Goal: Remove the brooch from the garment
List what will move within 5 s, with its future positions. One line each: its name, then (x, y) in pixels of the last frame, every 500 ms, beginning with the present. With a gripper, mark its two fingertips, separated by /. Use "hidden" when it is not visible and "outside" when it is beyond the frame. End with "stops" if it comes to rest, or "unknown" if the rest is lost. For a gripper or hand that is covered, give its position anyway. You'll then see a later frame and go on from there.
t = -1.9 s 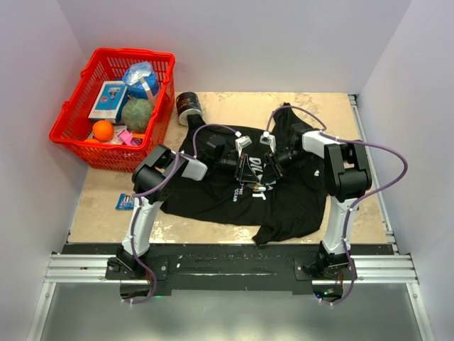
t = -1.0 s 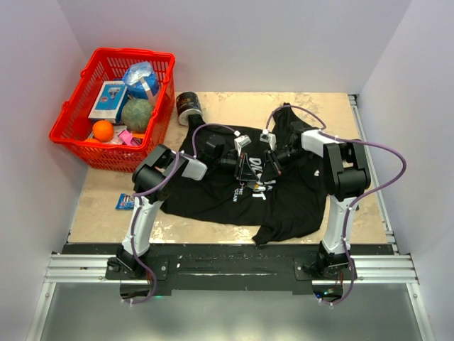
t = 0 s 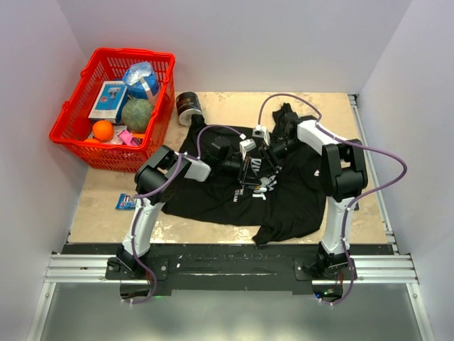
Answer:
round brooch: (264, 181) (263, 175) (262, 174) (260, 172) (261, 173) (263, 171) (262, 167) (260, 164) (260, 165) stops
robot's left gripper: (261, 182)/(261, 182) (261, 176)/(261, 176) (259, 175)/(259, 175) (258, 173)/(258, 174) (259, 174)/(259, 174) (262, 172)/(262, 173) (263, 171)/(263, 171) (260, 166)/(261, 167) (259, 166)/(259, 167) (259, 170)/(260, 171) (260, 171)/(260, 171)
robot's right gripper: (258, 177)/(259, 173) (266, 186)/(268, 180) (267, 184)/(270, 177) (262, 182)/(265, 176) (266, 179)/(266, 179) (267, 178)/(267, 178) (261, 177)/(265, 175) (260, 179)/(265, 176) stops

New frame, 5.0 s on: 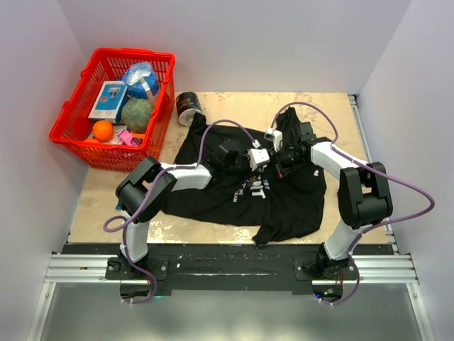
round brooch: (260, 168) (258, 164) (253, 154) (248, 157) (248, 158) (248, 159) (247, 158) (247, 157) (245, 154) (246, 152) (246, 150)
robot's left gripper: (260, 172)/(260, 173) (254, 163)/(254, 163) (250, 154)/(250, 154) (245, 157)/(245, 158) (246, 160)/(246, 161) (246, 160)/(247, 160) (245, 159)/(245, 159) (246, 158)/(246, 158) (244, 156)/(244, 157) (244, 154)/(244, 155) (244, 151)/(245, 152)
robot's right gripper: (262, 178)/(262, 178) (264, 180)/(265, 179) (264, 171)/(269, 166) (260, 162)/(264, 153) (251, 166)/(254, 156) (248, 166)/(251, 157) (248, 163)/(250, 157) (248, 162)/(250, 156) (247, 160)/(250, 156) (249, 156)/(253, 153) (249, 154)/(252, 151)

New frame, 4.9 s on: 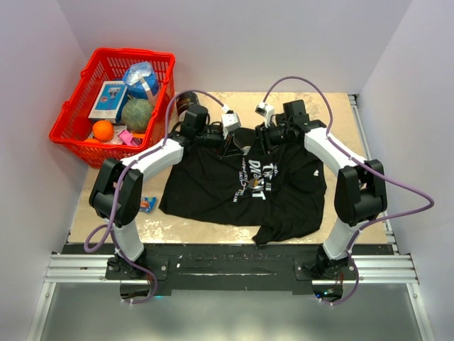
round brooch: (246, 150) (246, 148) (244, 146) (249, 152) (253, 159) (250, 155) (250, 153) (250, 152) stops
robot's right gripper: (249, 154)/(252, 151) (248, 153)/(252, 151) (246, 150)/(251, 149) (255, 140)/(261, 141) (265, 148)/(269, 145) (257, 161)/(260, 153) (253, 163)/(255, 155) (250, 157)/(252, 153) (248, 156)/(250, 153) (249, 153)/(251, 151) (253, 150)/(255, 148)

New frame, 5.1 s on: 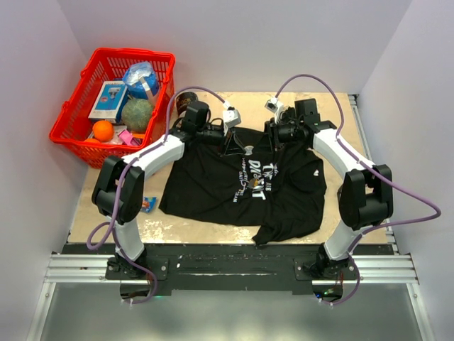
round brooch: (248, 150) (248, 153) (249, 153) (248, 152) (248, 151) (247, 151) (247, 150) (250, 153) (251, 155) (251, 155) (286, 158)
robot's right gripper: (253, 150)/(256, 148) (250, 156)/(253, 149) (249, 162)/(251, 156) (248, 158)/(249, 155) (248, 157)/(249, 155) (248, 156)/(249, 155) (250, 152)/(250, 151) (254, 150)/(257, 145) (257, 154)/(259, 146) (253, 155)/(254, 152) (268, 157)/(268, 157)

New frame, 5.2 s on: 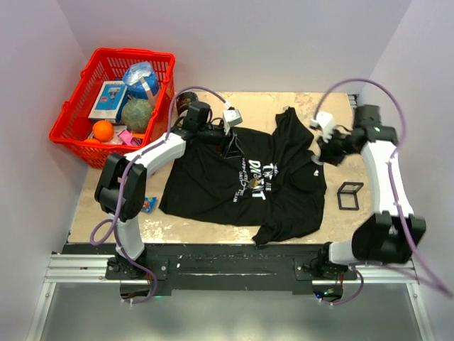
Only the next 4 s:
round brooch: (317, 160) hidden hidden hidden hidden (345, 198) stops
robot's left gripper: (241, 146)/(244, 154) (240, 146)/(243, 154) (238, 145)/(241, 154) (235, 149)/(239, 158) (235, 151)/(239, 159) (235, 151)/(239, 159) (236, 151)/(239, 159) (235, 138)/(243, 155) (218, 82)/(234, 99)
robot's right gripper: (318, 159)/(318, 159) (348, 196)/(349, 196) (355, 190)/(355, 190) (352, 191)/(352, 191) (353, 189)/(353, 189) (348, 194)/(349, 192) (343, 198)/(346, 192) (325, 136)/(343, 126) (340, 79)/(365, 80)

